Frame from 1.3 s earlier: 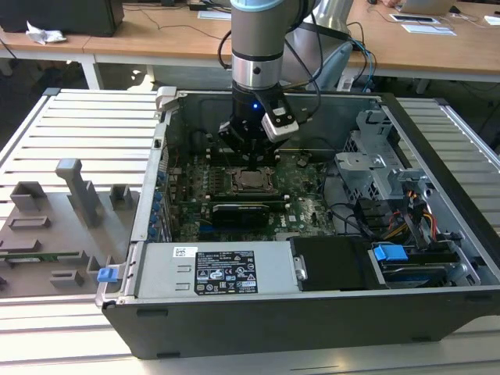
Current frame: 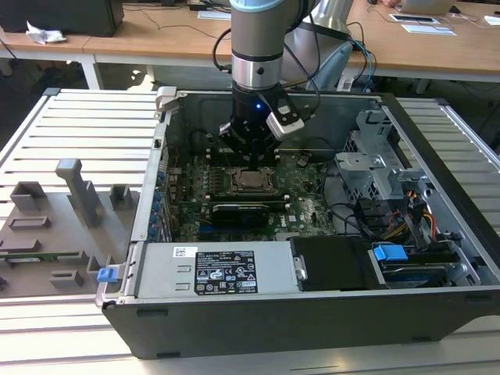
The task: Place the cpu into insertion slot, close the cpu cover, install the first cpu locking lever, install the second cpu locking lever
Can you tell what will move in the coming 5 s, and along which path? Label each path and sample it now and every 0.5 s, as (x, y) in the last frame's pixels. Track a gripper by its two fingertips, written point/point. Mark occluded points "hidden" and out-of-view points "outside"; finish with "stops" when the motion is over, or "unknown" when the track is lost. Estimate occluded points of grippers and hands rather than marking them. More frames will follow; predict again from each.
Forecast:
gripper: (253, 170)/(253, 170) (254, 170)/(253, 170) (254, 170)/(253, 170) (254, 169)/(254, 169) (248, 170)/(247, 170) (247, 170)/(247, 170) (248, 161)/(248, 161) (249, 153)/(248, 153) (249, 152)/(249, 152) (245, 152)/(245, 152) (235, 152)/(235, 152)

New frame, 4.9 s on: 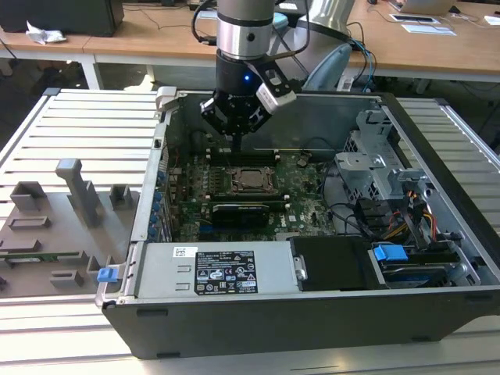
metal cpu locking lever: (227, 159) (227, 159) (227, 159) (227, 159) (227, 159) (227, 159) (229, 159) (233, 159) (245, 160) stops
gripper: (236, 152)/(236, 152) (231, 152)/(230, 152) (220, 152)/(219, 152) (215, 149)/(215, 149) (214, 145)/(214, 145) (214, 146)/(214, 146) (223, 147)/(223, 147) (230, 148)/(230, 148) (235, 148)/(235, 148) stops

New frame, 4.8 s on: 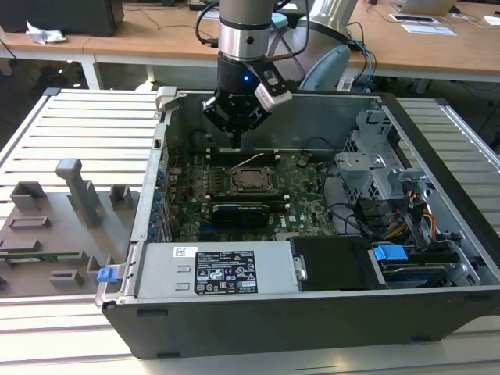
gripper: (236, 148)/(236, 148) (236, 148)/(235, 148) (235, 148)/(235, 148) (235, 149)/(235, 149) (235, 151)/(235, 151) (235, 153)/(235, 153) (235, 154)/(235, 154) (235, 156)/(235, 156) stops

